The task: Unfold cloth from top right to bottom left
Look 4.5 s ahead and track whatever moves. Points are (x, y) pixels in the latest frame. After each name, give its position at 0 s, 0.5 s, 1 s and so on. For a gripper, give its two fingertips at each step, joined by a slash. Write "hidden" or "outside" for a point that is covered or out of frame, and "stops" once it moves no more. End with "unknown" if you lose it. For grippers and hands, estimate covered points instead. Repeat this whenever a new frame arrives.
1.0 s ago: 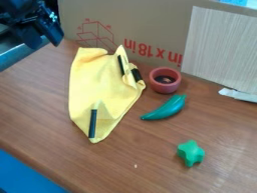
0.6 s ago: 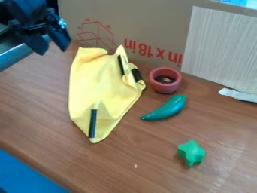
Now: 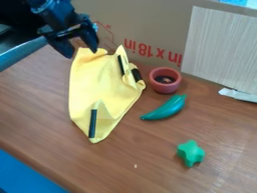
yellow cloth: (101, 89) (101, 89) (101, 89) (101, 89) (103, 89) (102, 88) (100, 86) (90, 82) (80, 81) (75, 85)
black robot gripper: (70, 58)/(95, 53) (88, 67)/(114, 63) (99, 73)/(125, 70) (106, 70)/(129, 65) (115, 71)/(126, 68) (117, 65)/(122, 63) (88, 43)/(92, 40) (45, 38)/(49, 35) (17, 38)/(21, 35) outside

